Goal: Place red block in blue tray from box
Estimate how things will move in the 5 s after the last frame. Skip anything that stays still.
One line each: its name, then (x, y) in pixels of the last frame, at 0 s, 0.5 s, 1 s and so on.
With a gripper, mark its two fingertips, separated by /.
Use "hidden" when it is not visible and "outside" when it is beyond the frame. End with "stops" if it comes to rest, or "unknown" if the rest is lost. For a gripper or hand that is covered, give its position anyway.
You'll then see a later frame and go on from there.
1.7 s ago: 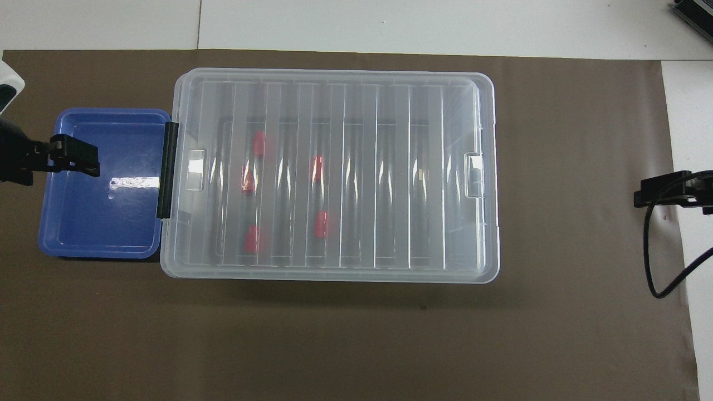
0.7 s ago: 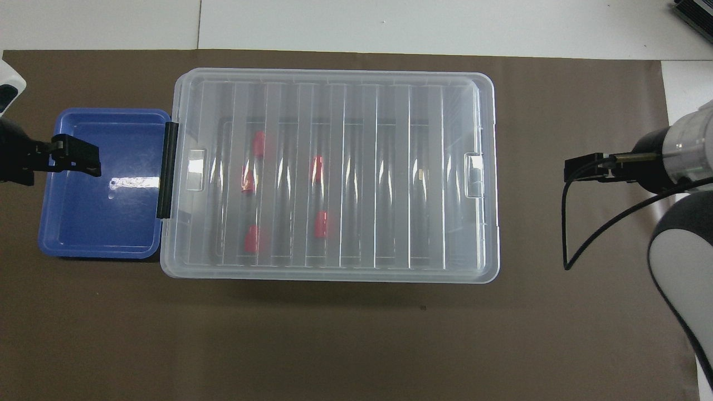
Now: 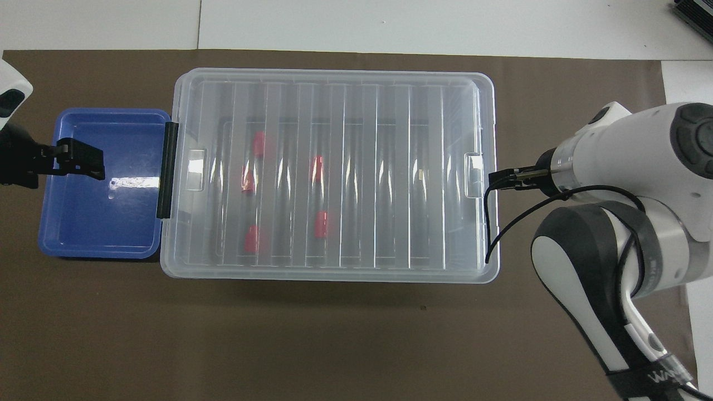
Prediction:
clear plastic box lid: (332, 175) (332, 175) (352, 175) (374, 175) (396, 175) (417, 175) (428, 175) (436, 176) (440, 176) (444, 176) (448, 176)
robot's left gripper: (97, 172)/(34, 180) (98, 171)/(35, 180) (98, 170)/(35, 179) (113, 158)/(52, 174) (139, 138)/(88, 167) (152, 139)/(110, 176) (220, 155)/(177, 183) (230, 148)/(189, 173) (238, 150)/(198, 173) (252, 159)/(211, 176) (265, 166)/(226, 178)
robot's right gripper: (543, 180)/(496, 183) (524, 182)/(480, 185) (541, 178)/(496, 180) (573, 175)/(527, 175) (590, 177)/(543, 175) (609, 181)/(562, 176) (619, 183)/(573, 177) (629, 187)/(582, 180) (633, 187)/(587, 180) (638, 187)/(590, 180) (644, 186)/(595, 179)

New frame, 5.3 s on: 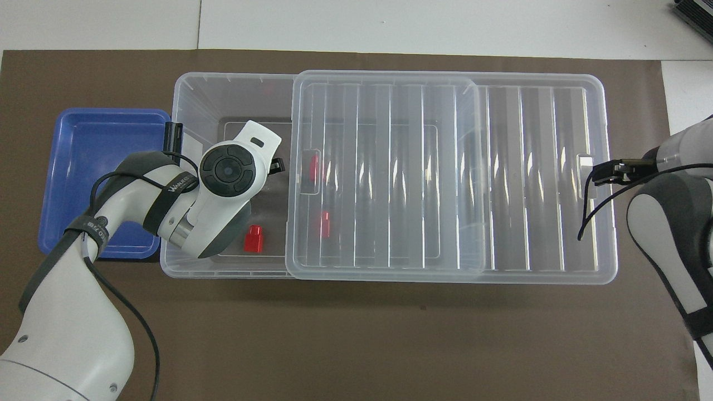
red block: hidden hidden hidden hidden hidden hidden (221, 160) (158, 158) (76, 160) (46, 180) (84, 183)
robot's left gripper: (268, 167)/(229, 177) (269, 173)/(230, 180) (272, 176)/(234, 183) (263, 176)/(246, 179) (257, 172)/(242, 176) (251, 160)/(236, 165) (233, 154)/(216, 161) (163, 141)/(145, 152) (83, 154)/(59, 157) (47, 183)/(26, 182) (95, 183)/(78, 184)
robot's right gripper: (649, 184)/(598, 179) (657, 184)/(605, 178) (698, 187)/(639, 177) (709, 205)/(646, 196) (700, 204)/(636, 197) (700, 203)/(637, 196) (700, 203)/(637, 196) (684, 184)/(655, 182) (658, 182)/(657, 182) (630, 171)/(630, 171) (607, 166)/(607, 166)

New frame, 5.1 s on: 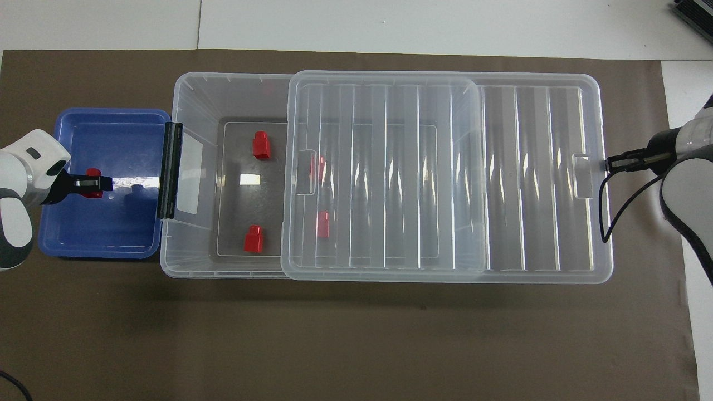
clear plastic box lid: (447, 176) (408, 175) (374, 175) (349, 175) (339, 175) stops
red block: (92, 183) (107, 178) stops
robot's left gripper: (102, 184)/(86, 185) (117, 178)/(101, 179) (120, 179)/(104, 180) (124, 178)/(106, 179) (131, 179)/(97, 180) (89, 170)/(48, 172) (60, 191)/(4, 192) (62, 216)/(3, 218) (56, 226)/outside (76, 209)/(17, 213) (80, 197)/(21, 202)
robot's right gripper: (603, 165)/(603, 165) (567, 163)/(566, 163) (534, 161)/(534, 161) (512, 162)/(511, 162) (501, 163)/(501, 163) (500, 163)/(499, 163) (530, 155)/(516, 155) (652, 153)/(595, 153) (689, 195)/(628, 190) (703, 195)/(638, 191) (698, 194)/(634, 190)

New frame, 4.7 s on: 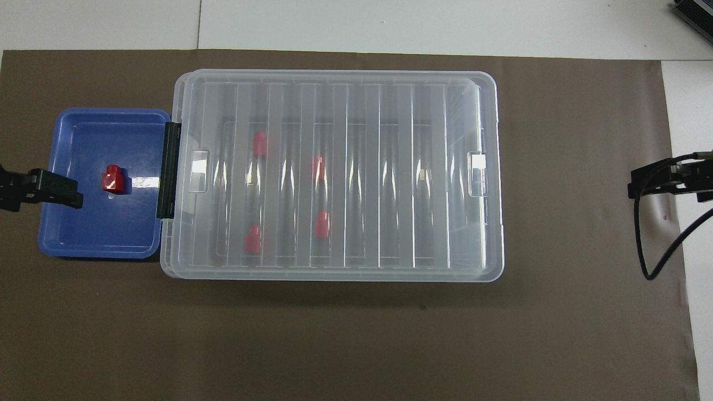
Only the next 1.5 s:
robot's left gripper: (75, 201)/(16, 204) (87, 197)/(28, 201) (78, 189)/(17, 194) (78, 181)/(16, 186)

